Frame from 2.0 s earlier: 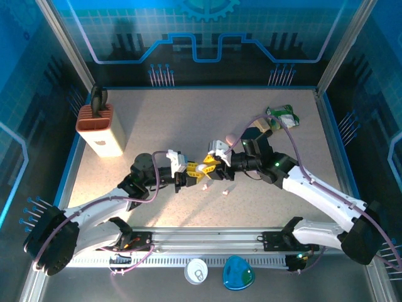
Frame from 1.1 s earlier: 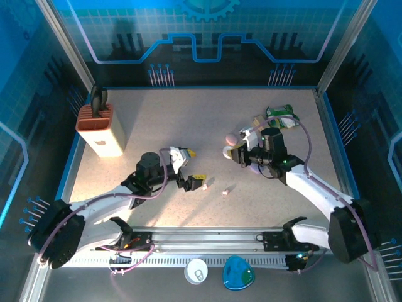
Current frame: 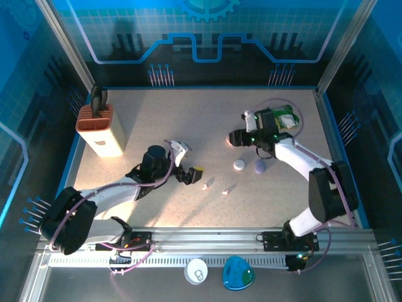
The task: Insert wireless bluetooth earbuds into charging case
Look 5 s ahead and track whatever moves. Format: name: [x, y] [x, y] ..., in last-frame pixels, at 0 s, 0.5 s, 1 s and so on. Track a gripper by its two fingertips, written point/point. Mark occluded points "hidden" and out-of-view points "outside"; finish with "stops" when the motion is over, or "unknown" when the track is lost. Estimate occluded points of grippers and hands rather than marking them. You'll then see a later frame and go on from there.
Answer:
pink oval charging case: [232, 140] hidden hidden [227, 144] [218, 158] [209, 174] [206, 177] [205, 178] [204, 179] [205, 177] [206, 175]
robot's left gripper: [191, 154]/[204, 168] [191, 155]/[204, 169] [192, 156]/[205, 170] [193, 158]/[205, 173] [198, 159]/[205, 180] [202, 168]/[203, 188] [204, 175]/[203, 187] [203, 176]/[203, 186] [203, 180]/[203, 185] [204, 177]/[204, 183] [204, 176]/[204, 182]
robot's right gripper: [233, 135]/[247, 133] [229, 142]/[241, 137] [230, 142]/[239, 139] [230, 146]/[237, 142] [221, 159]/[225, 153] [210, 181]/[211, 173] [207, 183]/[207, 174] [206, 184]/[206, 176] [206, 185]/[207, 177] [208, 182]/[211, 167] [212, 170]/[217, 156]

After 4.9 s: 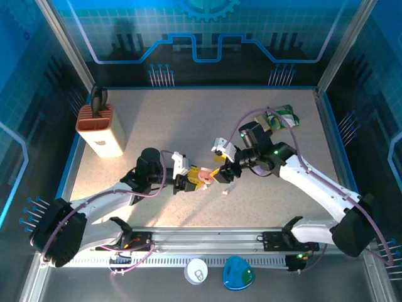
pink oval charging case: [206, 175] [205, 173] [200, 161] stops
pink wireless earbud: [225, 192] [225, 192] [225, 192] [225, 192] [225, 192] [223, 193] [221, 193] hidden hidden hidden [218, 164]
robot's left gripper: [204, 175]/[204, 181] [203, 174]/[203, 180] [198, 163]/[199, 169] [198, 162]/[199, 168] [198, 162]/[199, 168] [198, 162]/[199, 168] [198, 162]/[199, 168] [198, 162]/[199, 168] [198, 163]/[199, 169] stops
robot's right gripper: [212, 172]/[217, 159] [213, 161]/[220, 149] [241, 158]/[252, 158] [232, 184]/[240, 187] [224, 186]/[231, 190] [223, 186]/[227, 189] [221, 187]/[224, 189] [220, 186]/[222, 188] [232, 174]/[235, 175] [237, 168]/[241, 167] [219, 164]/[221, 162]

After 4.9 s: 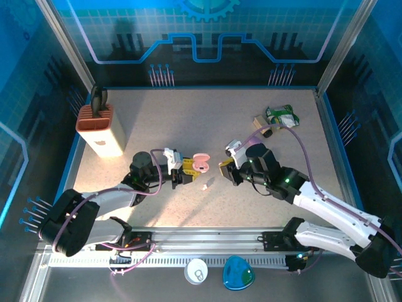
pink oval charging case: [201, 163] [201, 164] [202, 164] [202, 163] [202, 163] [201, 162] [199, 158] [197, 154] [197, 154] [196, 153] [192, 148]
pink wireless earbud: [220, 164] [210, 165] [204, 166] [204, 166] [204, 166] [204, 165] [203, 161] [200, 157] [200, 156] [200, 155] [196, 151]
robot's left gripper: [199, 165]/[200, 171] [200, 167]/[200, 173] [200, 167]/[200, 173] [200, 166]/[200, 172] [200, 166]/[200, 172] [199, 165]/[200, 171] [198, 160]/[199, 166] [195, 157]/[197, 163] [195, 156]/[196, 162] [195, 156]/[196, 161] [190, 150]/[193, 156]
robot's right gripper: [222, 163]/[225, 161] [208, 164]/[210, 161] [206, 164]/[208, 161] [205, 167]/[209, 160] [214, 158]/[221, 149] [227, 156]/[236, 156] [211, 178]/[219, 180] [202, 181]/[210, 183] [202, 182]/[207, 184] [203, 182]/[206, 183] [217, 164]/[220, 164]

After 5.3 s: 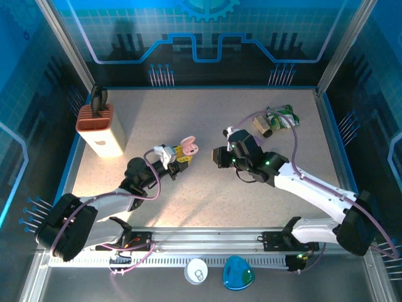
pink oval charging case: [189, 146] [188, 146] [188, 146] [187, 145] [187, 145] [193, 152] [196, 154] [198, 152] [201, 152] stops
pink wireless earbud: [193, 148] hidden hidden hidden hidden hidden [200, 159] hidden hidden hidden hidden
robot's left gripper: [187, 149]/[191, 154] [186, 150]/[190, 155] [186, 149]/[189, 154] [185, 149]/[189, 153] [185, 149]/[189, 153] [193, 157]/[196, 163] [195, 156]/[197, 162] [197, 152]/[199, 157] [197, 149]/[200, 155] [200, 152]/[203, 158] [202, 153]/[204, 158]
robot's right gripper: [216, 150]/[219, 150] [192, 140]/[195, 139] [185, 143]/[189, 142] [185, 144]/[188, 143] [185, 146]/[193, 143] [196, 130]/[204, 128] [200, 140]/[206, 138] [214, 146]/[225, 145] [208, 145]/[213, 150] [217, 143]/[221, 148] [206, 148]/[208, 152]

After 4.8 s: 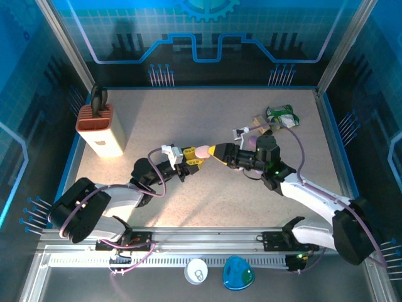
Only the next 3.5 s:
pink oval charging case: [203, 152] [203, 152] [216, 160] [225, 179] stops
robot's left gripper: [201, 152]/[204, 158] [201, 152]/[204, 158] [196, 150]/[205, 173] [197, 163]/[202, 185] [181, 151]/[195, 170] [142, 143]/[164, 149] [132, 142]/[154, 144] [131, 140]/[152, 141]
robot's right gripper: [210, 147]/[214, 152] [207, 148]/[208, 149] [221, 152]/[222, 153] [228, 175]/[231, 176] [233, 162]/[246, 169] [255, 141]/[278, 141] [265, 142]/[287, 141] [263, 141]/[284, 140]

